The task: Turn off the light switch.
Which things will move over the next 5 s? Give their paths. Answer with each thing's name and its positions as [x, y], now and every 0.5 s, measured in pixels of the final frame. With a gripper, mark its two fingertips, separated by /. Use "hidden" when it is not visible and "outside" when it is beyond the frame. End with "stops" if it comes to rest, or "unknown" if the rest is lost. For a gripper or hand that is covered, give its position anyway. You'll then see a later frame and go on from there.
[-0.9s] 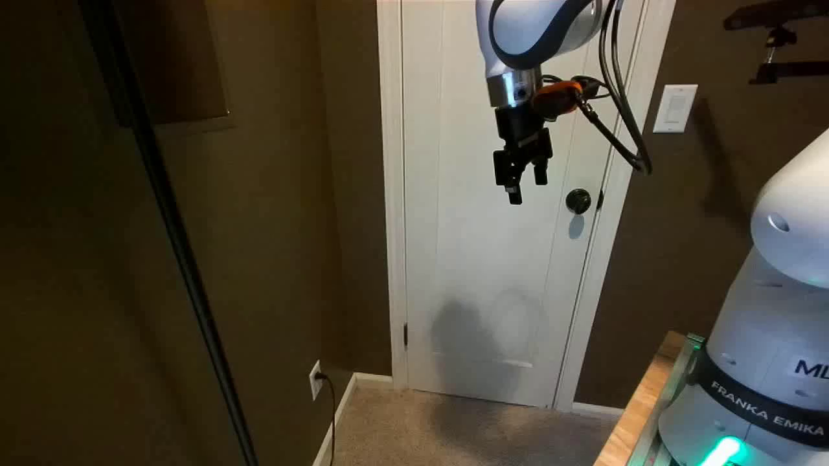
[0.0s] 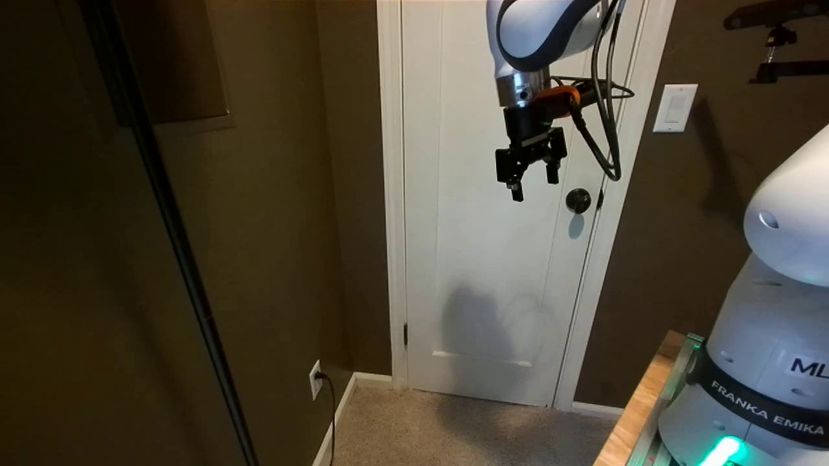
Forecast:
gripper: [552, 183]/[520, 199] [576, 182]/[537, 191] [580, 167]/[540, 169] [618, 153]/[581, 152] [630, 141]/[615, 138] [631, 137]/[628, 136] [648, 119]/[648, 119] [657, 104]/[657, 104] [666, 99]/[665, 99] stops

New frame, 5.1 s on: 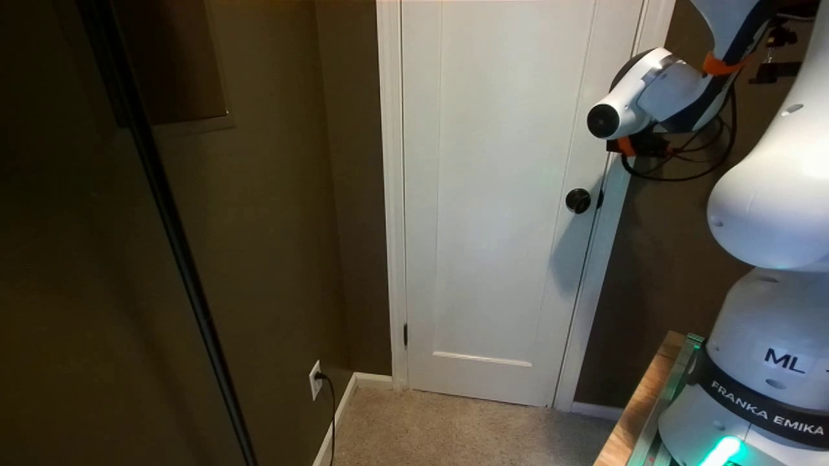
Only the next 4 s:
gripper: [667, 103]/[667, 103] [672, 103]/[672, 103] [672, 103]/[671, 103] [659, 116]/[659, 116] [647, 121]/[646, 121] [631, 141]/[630, 141] [615, 162]/[614, 162] [601, 210]/[592, 216] [594, 243]/[574, 253]

